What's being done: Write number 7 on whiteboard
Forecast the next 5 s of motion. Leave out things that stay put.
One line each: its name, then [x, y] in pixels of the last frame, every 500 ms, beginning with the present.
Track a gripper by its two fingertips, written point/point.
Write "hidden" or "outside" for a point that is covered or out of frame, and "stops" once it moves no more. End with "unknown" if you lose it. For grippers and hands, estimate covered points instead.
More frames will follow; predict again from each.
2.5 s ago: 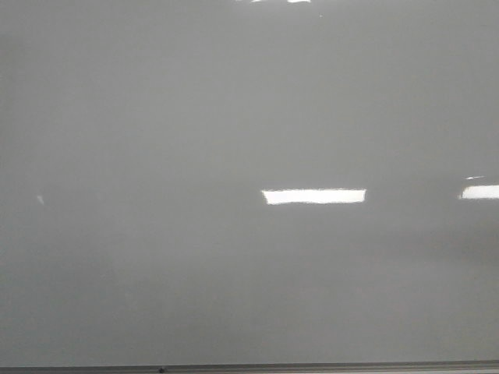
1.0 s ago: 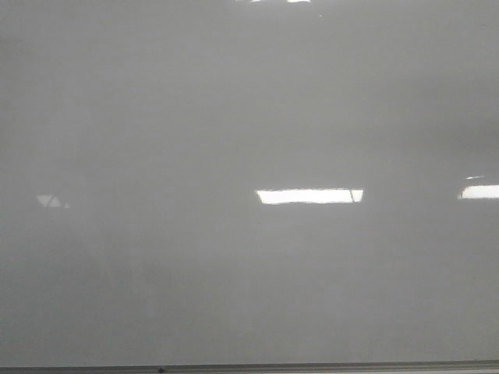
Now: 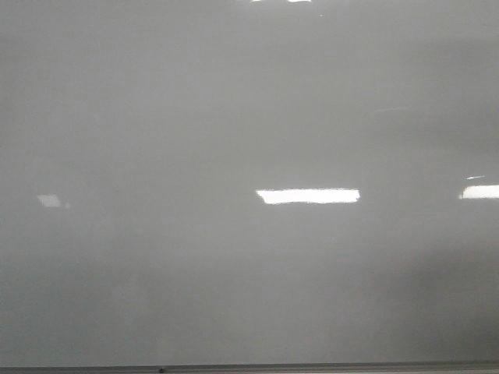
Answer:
whiteboard marker with taped red magnet: hidden hidden hidden hidden hidden hidden [8, 9] [168, 73] [236, 101] [241, 101] [259, 85]
left gripper: outside outside outside outside outside outside outside [145, 136]/[149, 117] [200, 176]/[207, 157] [205, 177]/[212, 158] [206, 176]/[213, 157]
right gripper: outside outside outside outside outside outside outside [487, 86]/[459, 66] [352, 115]/[323, 73] [294, 105]/[274, 76] [296, 102]/[274, 72]

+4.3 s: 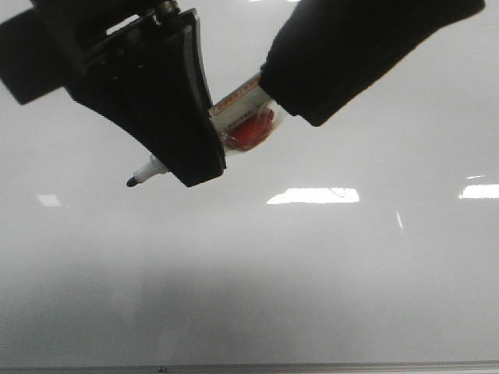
whiteboard marker with taped red magnet: [241, 102] [241, 100] [285, 65] [329, 29] [356, 4] [326, 19] [349, 37] [330, 61] [332, 45] [343, 30] [344, 33]
left gripper: [205, 178]/[212, 159] [206, 176]/[213, 157] outside outside outside outside outside outside [129, 9]/[103, 0] [251, 68]/[230, 69] [298, 96]/[280, 100]
right gripper: [292, 108]/[273, 78] [296, 102]/[274, 73] outside outside outside [346, 23]/[337, 10] [369, 41]/[361, 27] [357, 67]/[346, 51] [396, 49]/[375, 30] [433, 31]/[405, 11] [435, 32]/[407, 13]

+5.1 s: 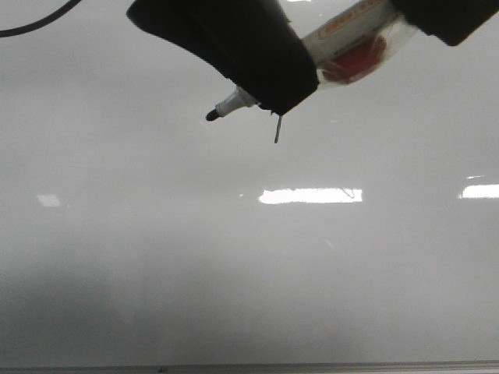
whiteboard marker with taped red magnet: [344, 34] [277, 37] hidden hidden hidden hidden hidden hidden hidden hidden hidden
left gripper: [298, 98]/[281, 101] [241, 86]/[222, 84] outside outside outside outside outside outside outside outside outside
right gripper: [435, 33]/[408, 13] [479, 25]/[444, 0] outside outside outside outside outside outside outside outside outside

